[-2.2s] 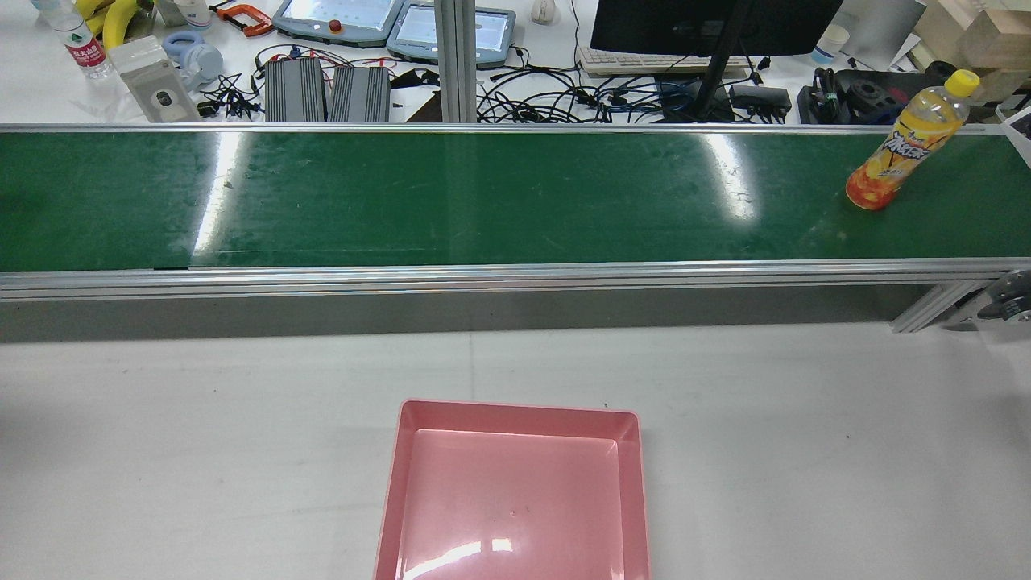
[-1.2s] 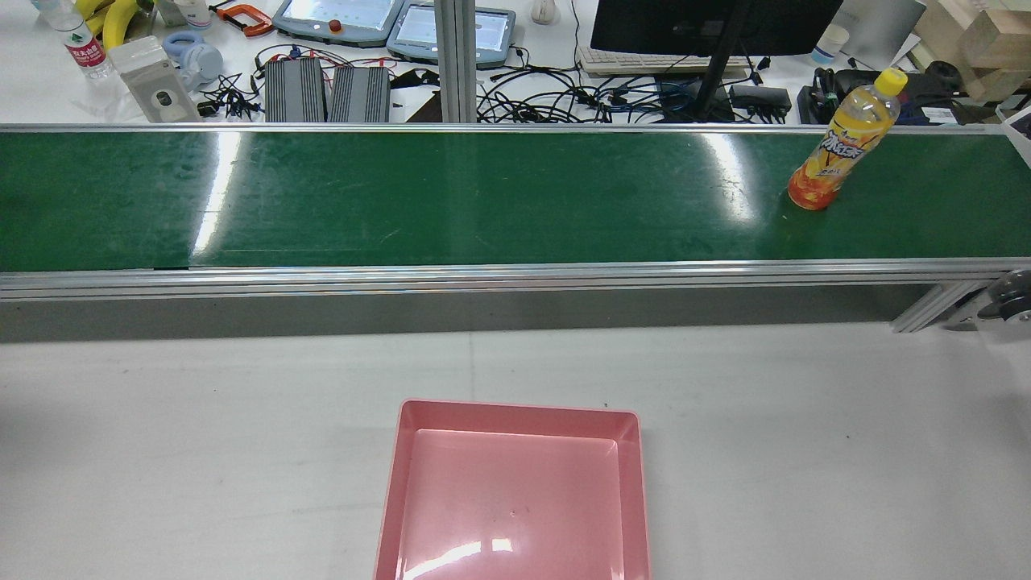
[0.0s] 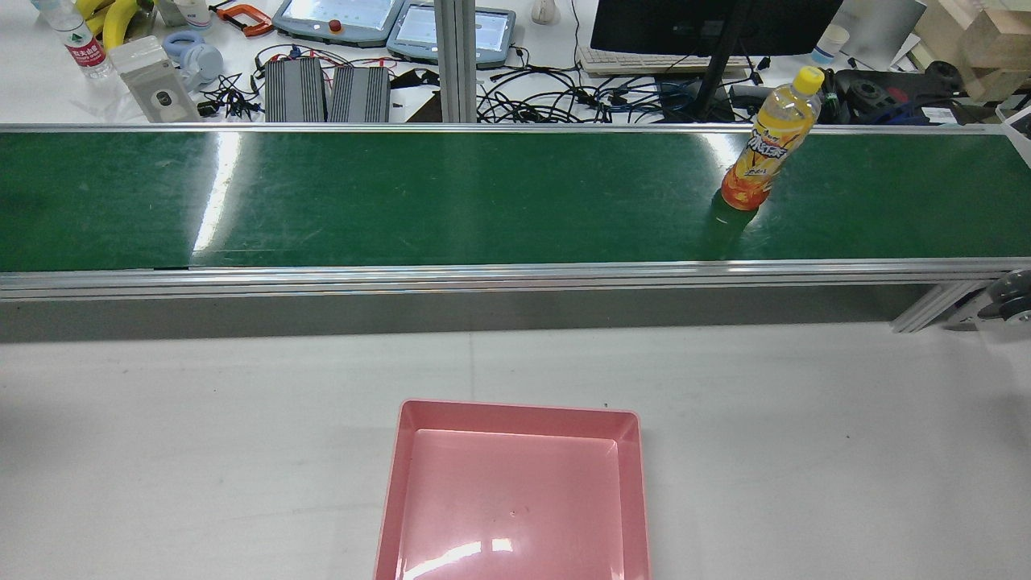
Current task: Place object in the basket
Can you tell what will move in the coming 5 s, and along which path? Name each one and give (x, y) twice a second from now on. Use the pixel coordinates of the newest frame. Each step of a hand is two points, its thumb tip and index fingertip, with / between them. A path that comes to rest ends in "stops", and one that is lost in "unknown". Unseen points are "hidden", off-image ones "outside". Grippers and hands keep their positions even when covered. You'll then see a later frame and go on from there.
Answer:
orange drink bottle with yellow cap: (772, 142) (739, 140) (705, 140) (672, 140) (639, 140) (607, 140) (574, 140) (541, 139) (508, 139) (472, 139) (434, 139)
robot's left hand: outside outside outside outside outside outside outside outside outside outside (52, 61)

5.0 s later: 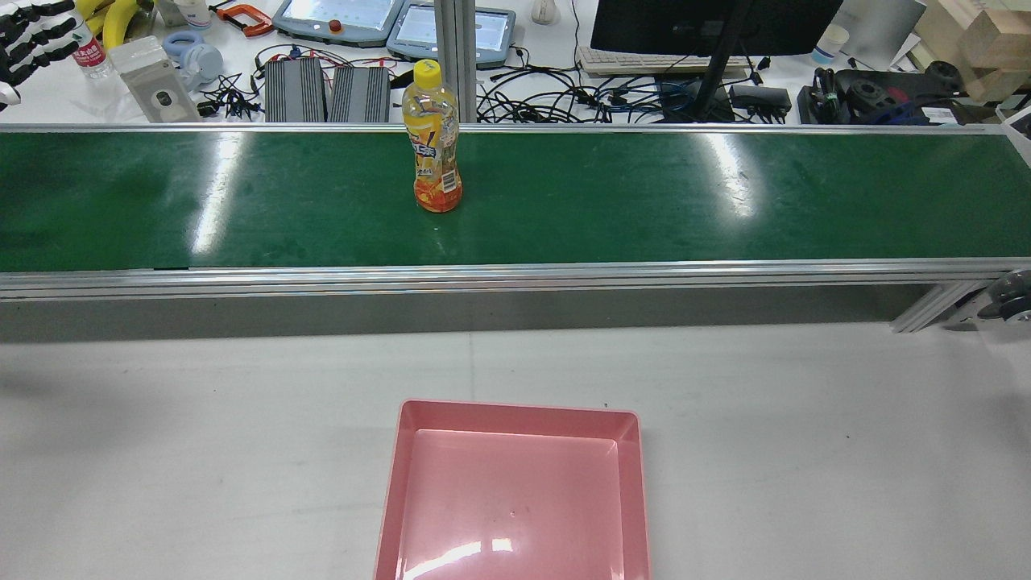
orange drink bottle with yellow cap: (432, 139) (396, 139) (361, 138) (325, 137) (313, 141) (334, 151) (386, 170) (465, 207) (522, 311) (559, 402) (546, 435)
five-fingered robot hand: (18, 100)/(72, 5) (133, 117)/(188, 21) (220, 129)/(274, 34) (271, 143)/(325, 49) (315, 154)/(361, 72) (350, 147)/(374, 94) (402, 150)/(412, 119) (478, 189)/(491, 159) (539, 300)/(556, 266) (580, 400)/(599, 362) (566, 444)/(609, 376)

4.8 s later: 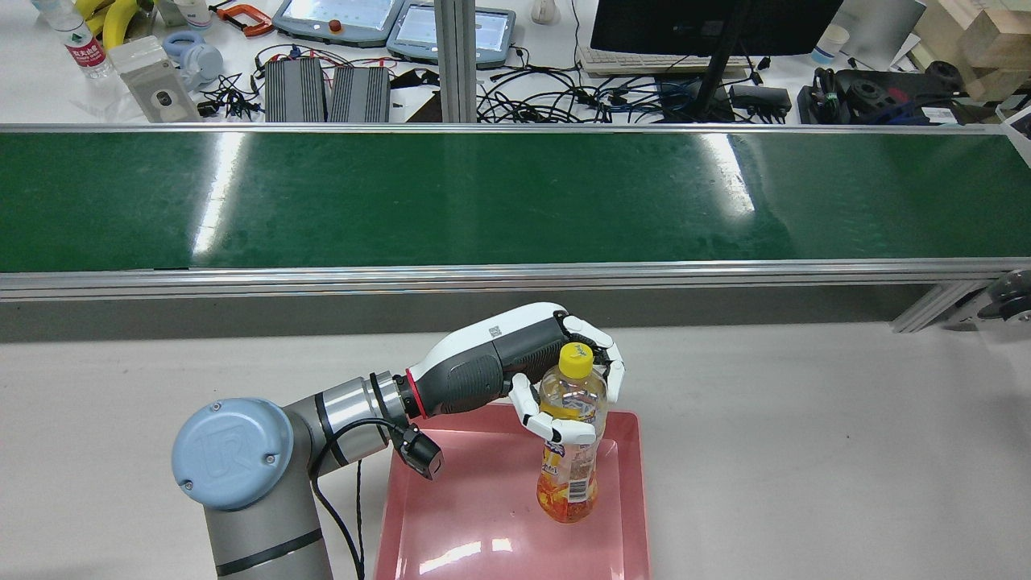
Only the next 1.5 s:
orange drink bottle with yellow cap: (570, 435) (516, 435) stops
five-fingered robot hand: (593, 437)/(612, 398) (533, 454)/(604, 350) (493, 462)/(601, 321) (459, 469)/(598, 298)

